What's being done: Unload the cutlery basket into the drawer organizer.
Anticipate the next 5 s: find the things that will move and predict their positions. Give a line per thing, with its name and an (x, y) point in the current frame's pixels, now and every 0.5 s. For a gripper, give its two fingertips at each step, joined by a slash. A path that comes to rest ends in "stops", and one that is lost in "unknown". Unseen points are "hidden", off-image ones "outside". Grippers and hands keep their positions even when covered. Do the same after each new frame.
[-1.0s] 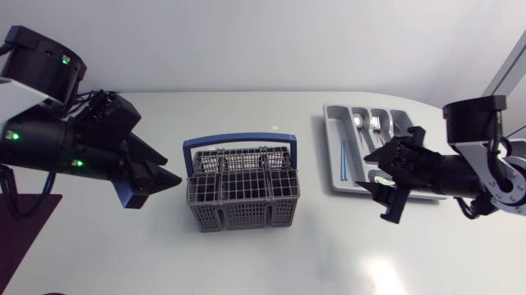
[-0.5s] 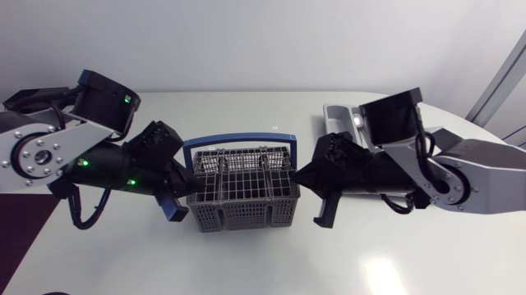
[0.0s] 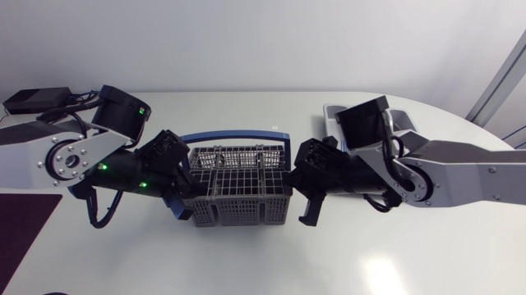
robot's left gripper: (201, 200)/(202, 201) (201, 194)/(202, 195) (199, 192)/(200, 192) (177, 179)/(178, 180) (173, 185)/(174, 185) (178, 188)/(179, 189) (171, 182)/(171, 183) (174, 189)/(175, 189) (181, 191)/(182, 192) (177, 186)/(177, 187) (133, 157)/(149, 170)
robot's right gripper: (279, 182)/(279, 182) (277, 176)/(277, 176) (275, 170)/(275, 170) (300, 148)/(300, 148) (278, 139)/(278, 139) (274, 145)/(274, 145) (297, 138)/(297, 138) (286, 177)/(286, 177) (286, 180)/(286, 180) (291, 182)/(291, 182) (320, 159)/(329, 146)

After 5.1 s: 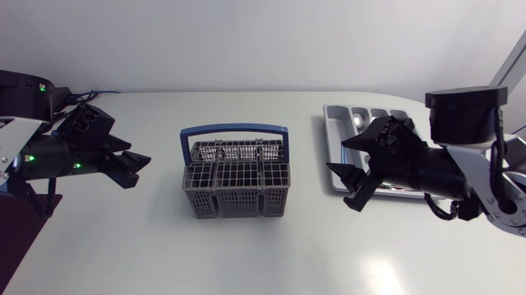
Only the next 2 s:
robot's left gripper: (128, 156)/(151, 172) (98, 141)/(134, 158) (80, 147)/(121, 162) (73, 162)/(118, 176) (68, 180)/(115, 187)
robot's right gripper: (322, 164)/(338, 142) (360, 141)/(401, 112) (416, 129)/(474, 110) (432, 149)/(495, 135) (417, 169)/(471, 162)

